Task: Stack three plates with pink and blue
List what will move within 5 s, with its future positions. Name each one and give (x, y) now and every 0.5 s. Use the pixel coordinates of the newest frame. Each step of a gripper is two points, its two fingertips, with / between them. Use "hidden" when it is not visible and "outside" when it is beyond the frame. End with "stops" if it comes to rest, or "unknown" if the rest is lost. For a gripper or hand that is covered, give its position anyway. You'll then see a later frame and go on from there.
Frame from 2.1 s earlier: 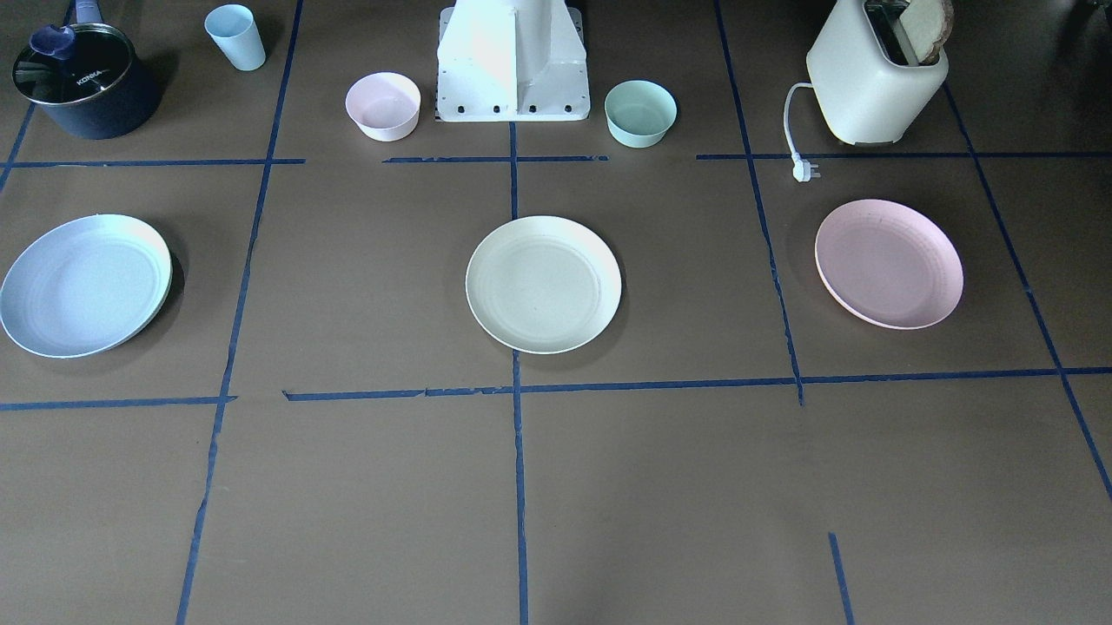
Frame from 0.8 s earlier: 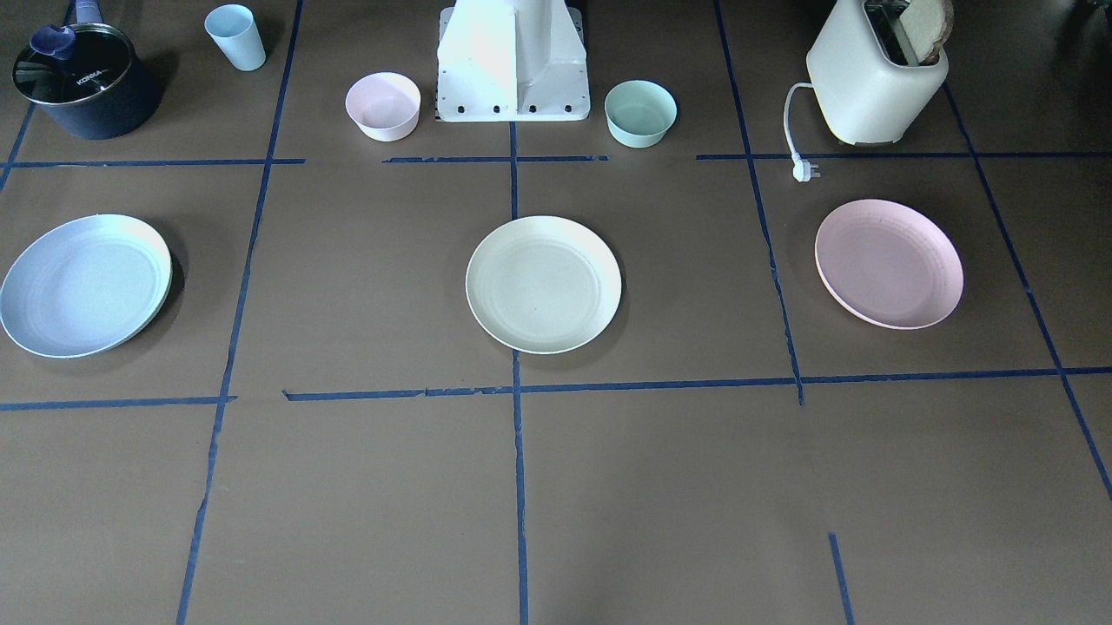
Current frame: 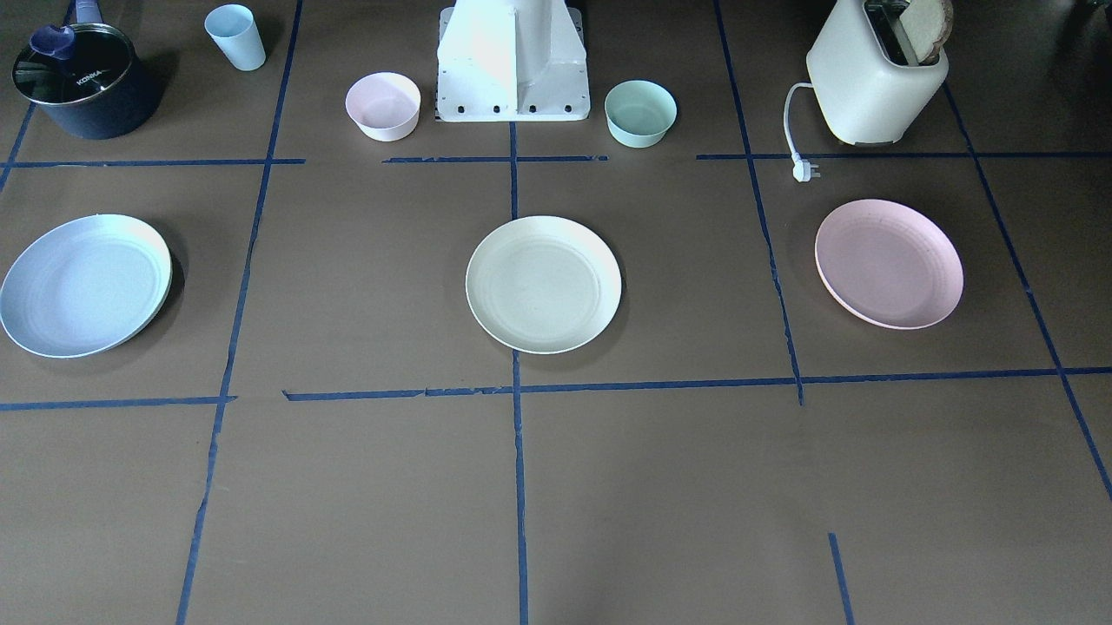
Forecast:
pink plate: (888, 264) (888, 264) (888, 264) (888, 264) (890, 262) (892, 261) (894, 259) (895, 258) (881, 261) (805, 280) (720, 284)
robot's left gripper: outside outside/(1078, 226) (1044, 235)/(992, 233) (998, 251)/(951, 252) (974, 253)/(928, 255) (959, 256)/(928, 257) (941, 255)/(935, 255) (950, 242)/(947, 242) (953, 251)/(951, 251) (877, 267)/(875, 268) (717, 257)/(715, 257)

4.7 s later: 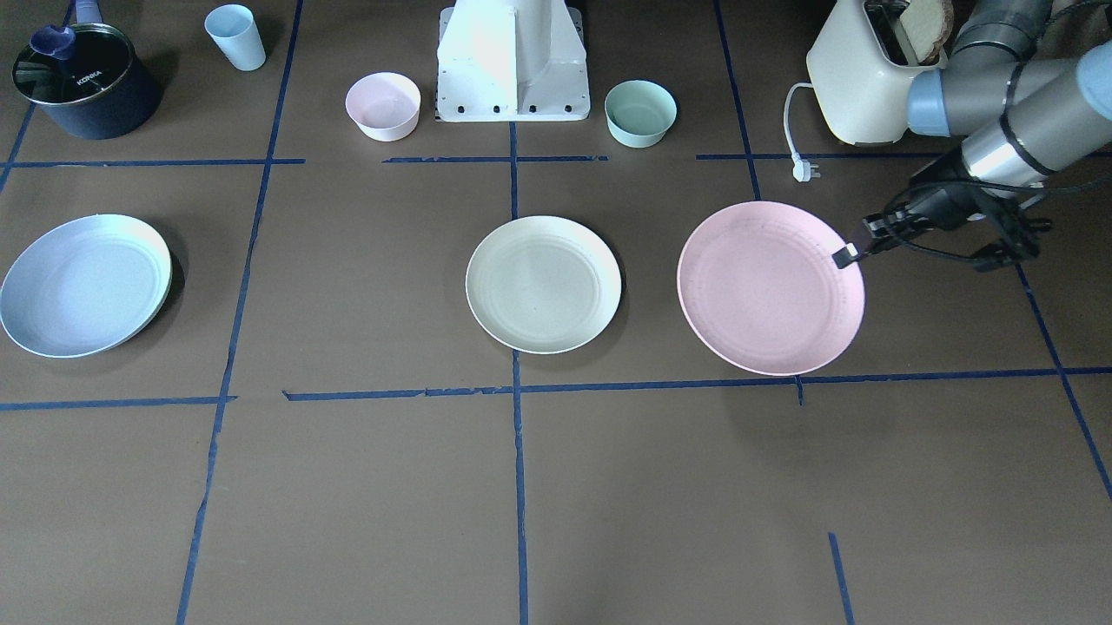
pink plate: (770, 288) (677, 281) (585, 274) (539, 273) stops
light blue plate: (85, 285) (85, 285) (85, 285) (85, 285) (85, 285) (85, 285) (85, 285) (86, 285) (95, 288) (142, 287) (251, 281)
robot's left gripper: (806, 262)/(804, 262) (653, 250)/(650, 251) (603, 238)/(600, 238) (607, 228)/(590, 231) (646, 196)/(599, 208) (667, 178)/(616, 192) (673, 175)/(622, 189) (687, 171)/(636, 183) (705, 173)/(653, 185) (799, 185)/(737, 191) (920, 209)/(853, 209)
robot's right gripper: outside outside outside outside outside outside (27, 293)/outside (22, 294)/outside (22, 293)/(17, 293) (58, 285)/(55, 285) (119, 305)/(117, 306)

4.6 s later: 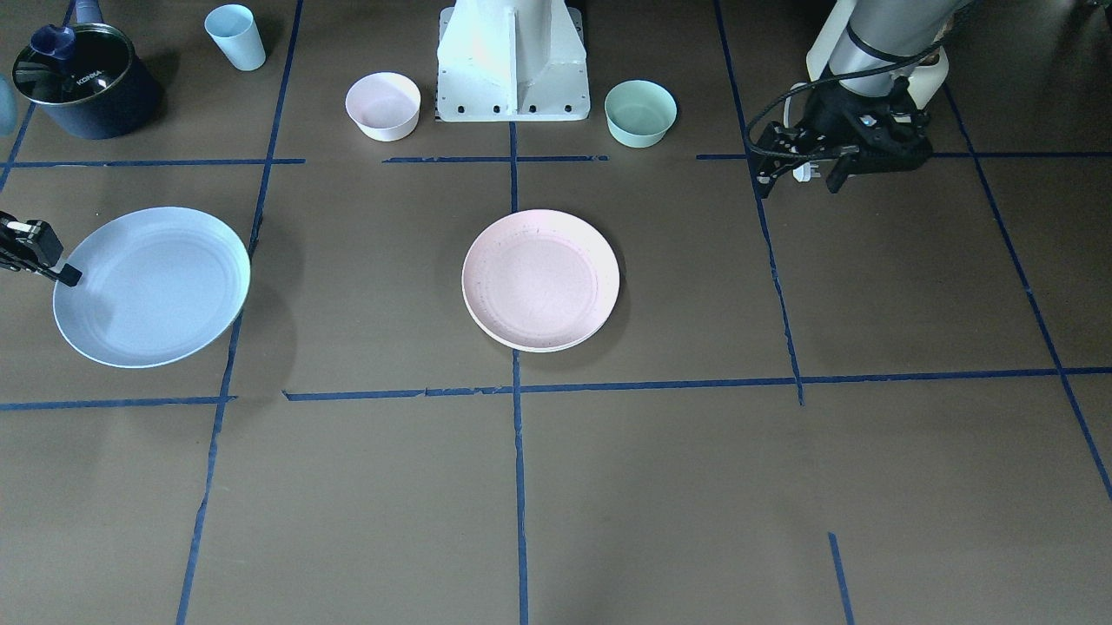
light blue plate: (151, 286) (273, 280) (394, 274) (516, 268) (528, 271) (534, 274) stops
robot's left gripper: (821, 190)/(757, 194) (942, 214)/(874, 213) (1042, 241)/(972, 235) (1093, 251)/(1021, 244) (1104, 251)/(1031, 245) (1108, 251)/(1036, 245) outside/(1066, 245) outside outside stops
robot's right gripper: (65, 285)/(63, 286) (142, 308)/(140, 308) (316, 291)/(314, 292) (437, 260)/(434, 260) (457, 255)/(454, 255) (471, 257)/(442, 257) (375, 280)/(310, 277) (155, 295)/(77, 306) outside outside outside

